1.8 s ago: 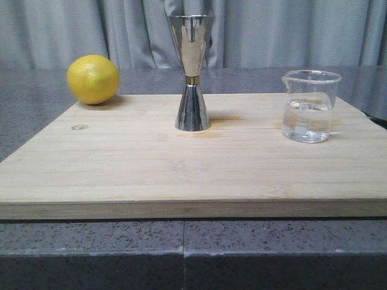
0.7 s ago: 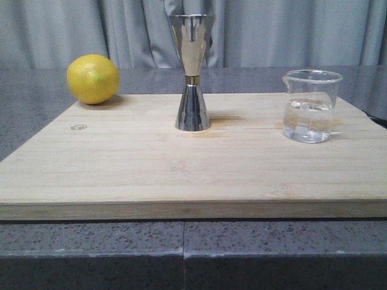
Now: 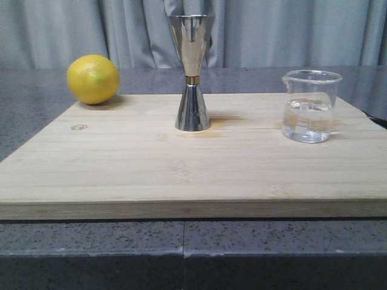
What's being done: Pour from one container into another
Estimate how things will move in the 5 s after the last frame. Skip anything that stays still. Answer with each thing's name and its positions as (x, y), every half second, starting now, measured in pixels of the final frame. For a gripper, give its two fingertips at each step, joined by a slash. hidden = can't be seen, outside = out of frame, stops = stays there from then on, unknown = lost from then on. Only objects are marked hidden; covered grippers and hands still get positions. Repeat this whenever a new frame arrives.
robot's left gripper: outside outside outside outside outside outside (65, 27)/(70, 17) (141, 63)/(148, 66) (192, 80)/(201, 85) (207, 88)/(215, 93) (209, 85)/(215, 88)

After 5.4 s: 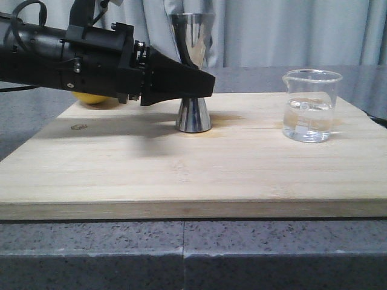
small clear glass beaker: (310, 106) (310, 106) (310, 106) (310, 106) (310, 106) (310, 106) (310, 106) (310, 106) (299, 85) (283, 59) (268, 32)
robot's right gripper: outside outside outside outside (346, 13)/outside (301, 66)/(350, 58) (288, 91)/(336, 80) (275, 111)/(321, 102) (279, 116)/(309, 110) (272, 100)/(301, 95) (241, 56)/(266, 47)

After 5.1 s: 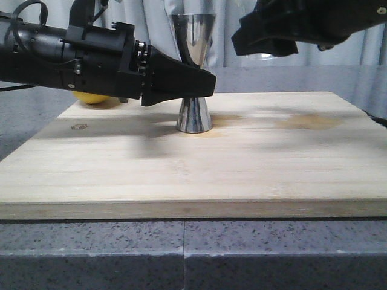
steel double-cone jigger: (194, 72) (196, 63) (197, 56) stops
small clear glass beaker: (265, 27) (270, 10) (266, 1) (259, 0) (250, 0) hidden hidden hidden hidden hidden hidden
robot's left gripper: (211, 84)/(214, 86) (211, 82)/(214, 85) (218, 59)/(221, 61) (217, 65)/(220, 67) stops
robot's right gripper: (238, 44)/(263, 34) (244, 15)/(268, 3) (252, 10)/outside outside outside (227, 7)/outside outside outside (229, 0)/outside (231, 4)/outside (233, 2)/outside

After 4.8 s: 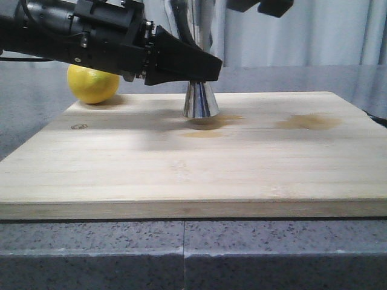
small clear glass beaker: hidden hidden hidden hidden hidden hidden (333, 21) (318, 63) (307, 87) stops
robot's right gripper: (232, 2)/outside outside outside outside (227, 3)/outside outside (308, 30)/(336, 23) (287, 78)/(313, 73) (280, 98)/(305, 94) (274, 98)/(311, 91) (290, 21)/(333, 14)

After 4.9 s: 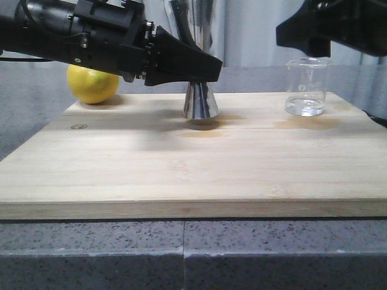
steel double-cone jigger: (196, 57) (192, 66) stops
robot's left gripper: (217, 68)/(220, 70) (212, 75)/(214, 78) (211, 75)/(213, 79) (208, 72)/(217, 79) (193, 74)/(203, 82) (111, 71)/(119, 79) outside outside stops
robot's right gripper: (286, 35)/(328, 29) (295, 4)/outside (296, 3)/outside outside outside outside outside outside stops

